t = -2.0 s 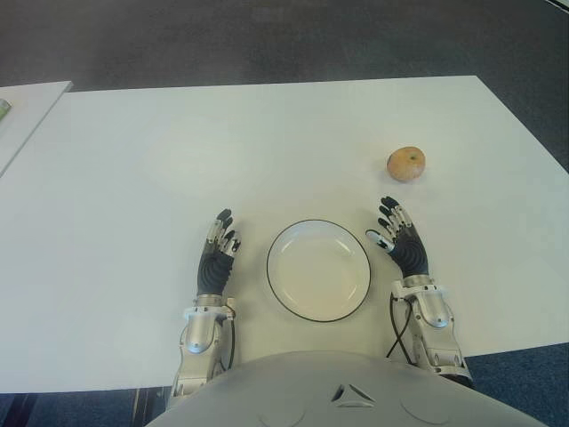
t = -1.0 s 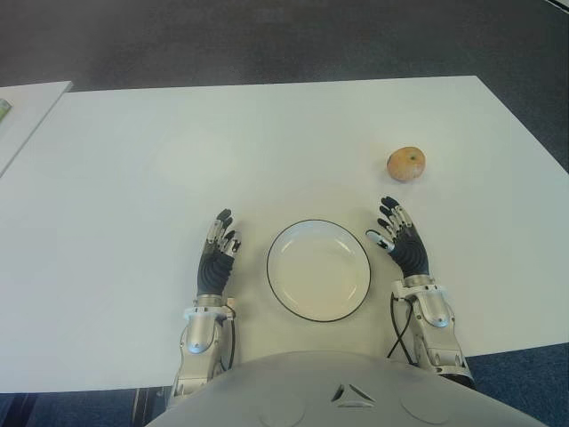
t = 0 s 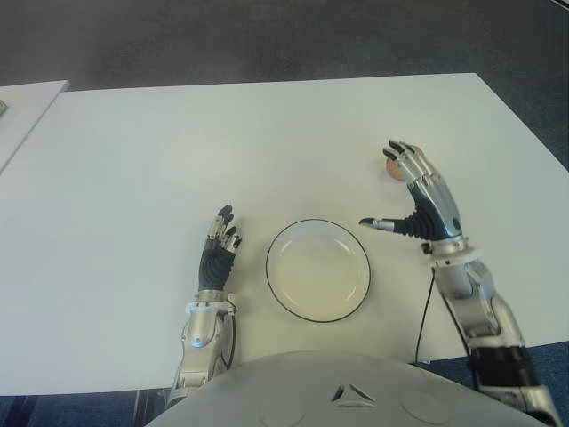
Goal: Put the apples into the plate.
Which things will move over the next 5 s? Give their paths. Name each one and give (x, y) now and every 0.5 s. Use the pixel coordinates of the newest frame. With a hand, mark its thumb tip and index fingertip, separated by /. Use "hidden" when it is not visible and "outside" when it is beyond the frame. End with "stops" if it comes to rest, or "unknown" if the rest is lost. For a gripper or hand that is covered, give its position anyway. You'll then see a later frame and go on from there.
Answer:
right robot hand: (360, 222)/(384, 149) (368, 203)/(390, 142) (375, 185)/(395, 135) (383, 171)/(401, 130) (389, 175)/(408, 136) (395, 179)/(415, 141) (396, 179)/(415, 141) (388, 177)/(407, 141) (379, 176)/(398, 141) (373, 174)/(392, 140) (373, 172)/(392, 140)

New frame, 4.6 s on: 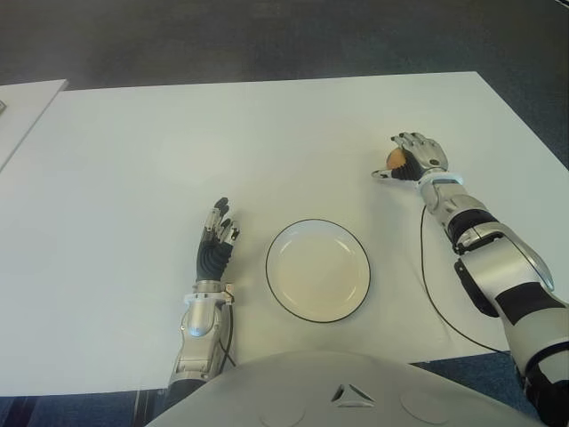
yellow-red apple: (405, 163) (405, 163) (406, 166) (408, 175) (408, 176) stops
left robot hand: (236, 222)/(225, 198) (235, 226)/(223, 202) (234, 231)/(221, 207) (233, 236)/(220, 212) (232, 239)/(219, 214) (231, 242)/(219, 216) (231, 243)/(219, 217) (231, 244)/(219, 219) (230, 246)/(219, 221) (228, 252)/(217, 225) (225, 258)/(214, 231)

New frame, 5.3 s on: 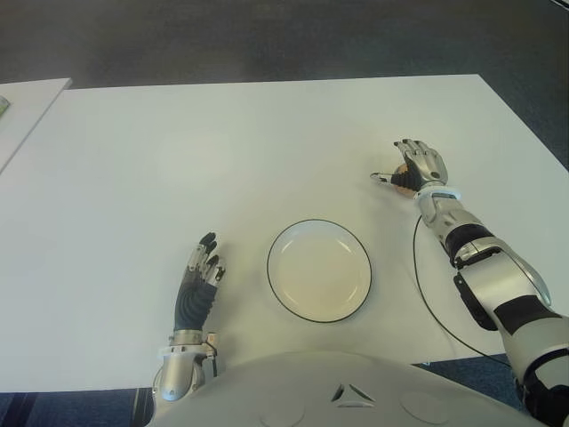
right robot hand: (371, 175)/(395, 143) (370, 175)/(395, 143) (372, 180)/(395, 151) (373, 184)/(395, 158) (374, 186)/(395, 163) (375, 185)/(396, 164) (375, 184)/(397, 165) (375, 184)/(397, 165) (375, 184)/(397, 164) (375, 174)/(397, 152) (379, 144)/(401, 114)

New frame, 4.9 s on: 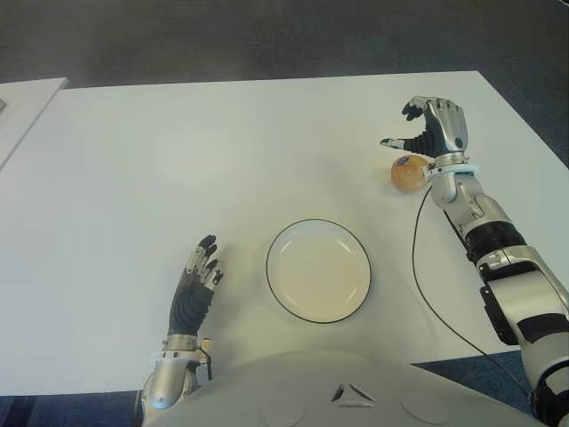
yellow-red apple: (411, 173) (396, 168) (394, 168) (393, 168) (393, 168) (393, 168) (395, 168) (396, 168) (396, 168) (392, 168) (390, 169)
right robot hand: (380, 142)/(404, 113) (372, 151)/(393, 120) (369, 159)/(387, 128) (369, 163)/(387, 134) (370, 166)/(387, 136) (372, 171)/(388, 140) (375, 176)/(391, 147) (378, 177)/(394, 147) (377, 175)/(395, 146) (370, 174)/(391, 145) (366, 175)/(389, 144)

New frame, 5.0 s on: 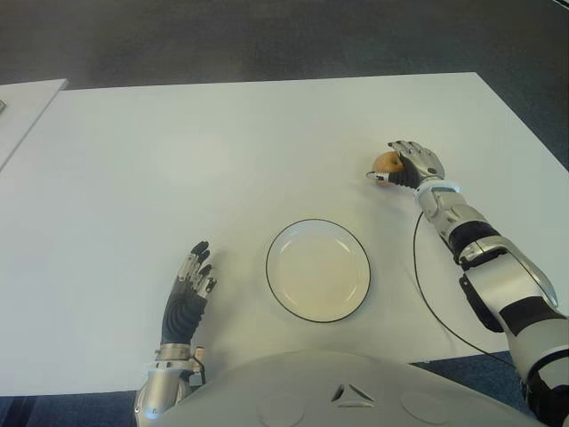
yellow-red apple: (390, 169) (390, 170) (389, 171) (390, 172) (389, 173) (388, 173) (387, 162) (389, 139) (390, 129) (376, 141) (351, 176)
right robot hand: (366, 175)/(389, 144) (366, 177)/(389, 147) (366, 181)/(390, 152) (366, 182)/(392, 154) (365, 182)/(390, 155) (364, 183)/(388, 156) (364, 174)/(386, 143) (365, 156)/(385, 118) (366, 150)/(386, 108) (353, 163)/(369, 118) (333, 204)/(339, 152)

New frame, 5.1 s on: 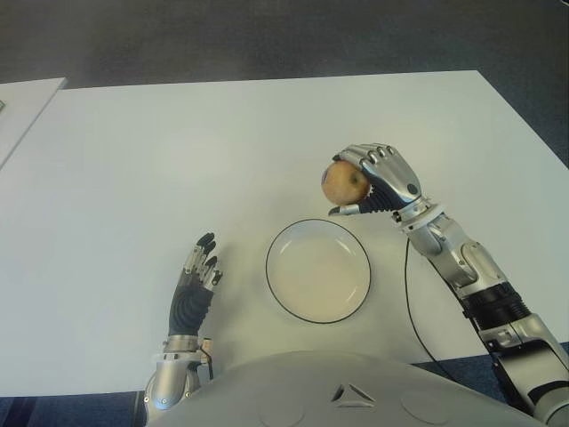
yellow-red apple: (346, 183) (339, 203) (341, 227) (338, 251) (336, 254) (334, 255) (331, 260) (326, 264) stops
left robot hand: (220, 263)/(211, 234) (220, 263)/(211, 234) (221, 263)/(212, 234) (223, 261)/(214, 233) (224, 260)/(215, 232) (224, 259)/(215, 231) (225, 259)/(216, 229) (226, 258)/(216, 229) (227, 258)/(217, 230) (227, 258)/(217, 230) (231, 258)/(222, 230)
right robot hand: (329, 213)/(333, 159) (327, 239)/(322, 178) (334, 267)/(319, 202) (335, 292)/(313, 228) (334, 296)/(312, 232) (331, 293)/(312, 231) (329, 288)/(312, 230) (328, 285)/(308, 224) (327, 282)/(303, 217) (328, 279)/(303, 213) (391, 177)/(388, 127)

